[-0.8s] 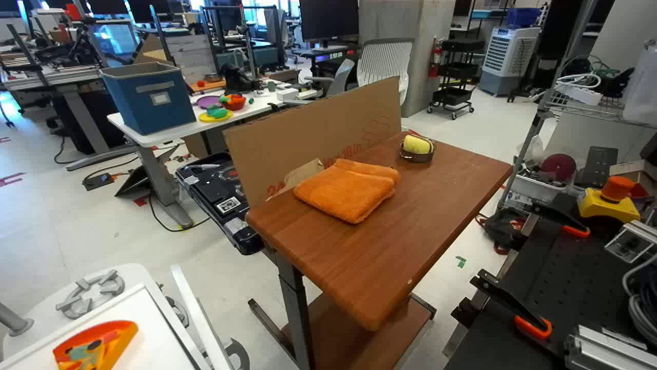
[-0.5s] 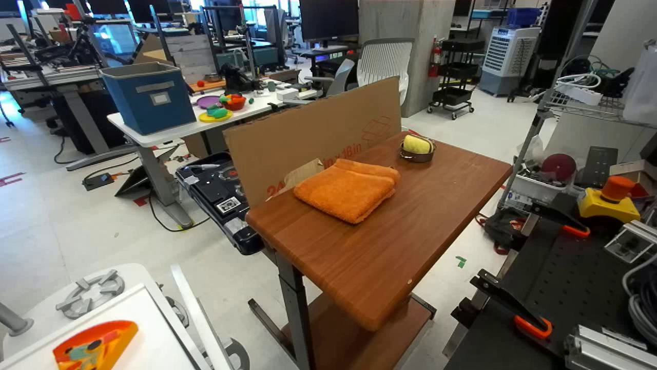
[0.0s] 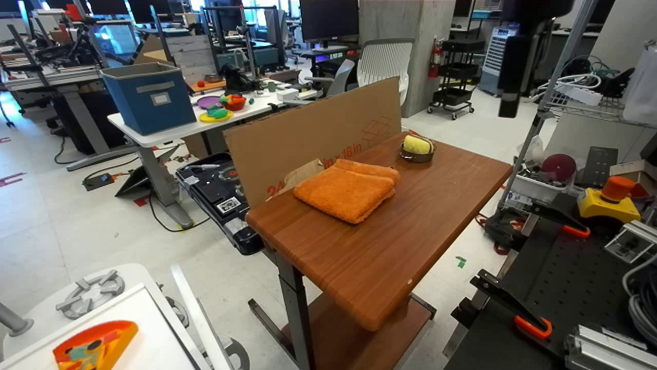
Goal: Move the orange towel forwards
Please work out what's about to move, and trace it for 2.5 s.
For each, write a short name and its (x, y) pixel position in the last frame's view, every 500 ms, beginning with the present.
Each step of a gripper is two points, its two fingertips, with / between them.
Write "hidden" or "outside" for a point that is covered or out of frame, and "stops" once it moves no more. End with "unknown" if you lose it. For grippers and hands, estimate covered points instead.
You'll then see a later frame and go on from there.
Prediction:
orange towel: (347, 190) (347, 190) (347, 190) (349, 191) (364, 203) (401, 224)
gripper: (519, 95)/(505, 116) (413, 132)/(390, 147) (354, 157)/(328, 170) (349, 187)/(324, 201) (361, 195)/(336, 212) (400, 215)/(378, 236)

